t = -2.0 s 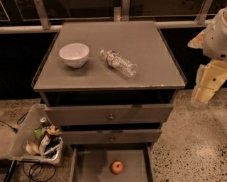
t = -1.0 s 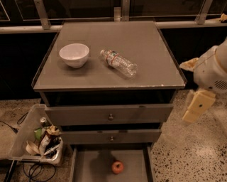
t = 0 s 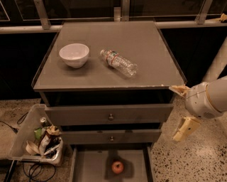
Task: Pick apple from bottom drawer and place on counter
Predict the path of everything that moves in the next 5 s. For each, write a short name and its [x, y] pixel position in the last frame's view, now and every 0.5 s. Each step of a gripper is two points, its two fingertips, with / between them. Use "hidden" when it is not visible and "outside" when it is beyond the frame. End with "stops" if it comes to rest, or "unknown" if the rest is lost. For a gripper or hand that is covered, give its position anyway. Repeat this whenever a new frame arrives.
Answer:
robot gripper: [169, 88]/[175, 141] [159, 100]/[164, 150] [149, 116]/[149, 163] [147, 125]/[144, 171] [144, 131]/[141, 174] [141, 136]/[138, 177] [138, 139]/[135, 179] [134, 146]/[131, 181] [131, 152]/[128, 181] [129, 155]/[128, 181] [132, 156]/[128, 181]

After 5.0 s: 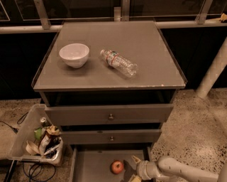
robot gripper: [132, 156]/[128, 181] [134, 155]/[127, 181] [133, 157]/[128, 181] [130, 155]/[124, 181] [127, 154]/[120, 181] [124, 154]/[117, 181] [122, 155]/[116, 181] [120, 158]/[114, 179] [120, 158]/[114, 177] [120, 159]/[114, 175] [121, 156]/[116, 172]

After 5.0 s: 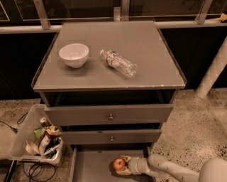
red apple: [119, 164] [123, 160] [127, 153] [133, 145] [134, 142] [136, 139] [140, 134] [149, 122] [159, 109] [156, 106] [151, 87]
robot gripper: [121, 156]/[116, 172] [125, 152]/[120, 168] [129, 145]/[125, 162] [134, 136]/[130, 153] [135, 133]/[131, 151] [137, 129]/[132, 148] [141, 123]/[135, 144] [151, 111]/[144, 133] [160, 98]/[153, 121] [158, 94]/[150, 117] [153, 74]/[146, 100]

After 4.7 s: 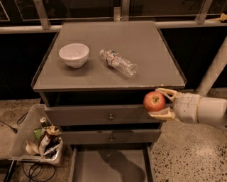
red apple: [154, 102] [150, 80] [148, 66] [148, 56] [150, 47] [154, 42] [159, 43] [161, 46] [157, 53] [154, 58] [154, 58]
robot gripper: [156, 90]/[149, 113] [151, 66]/[145, 93] [150, 52]/[143, 80] [151, 43]/[142, 69] [154, 35]/[143, 60] [159, 31]/[146, 53] [163, 33]/[150, 53] [166, 37]/[152, 55] [162, 44]/[149, 61] [159, 50]/[147, 66] [159, 50]/[147, 66]

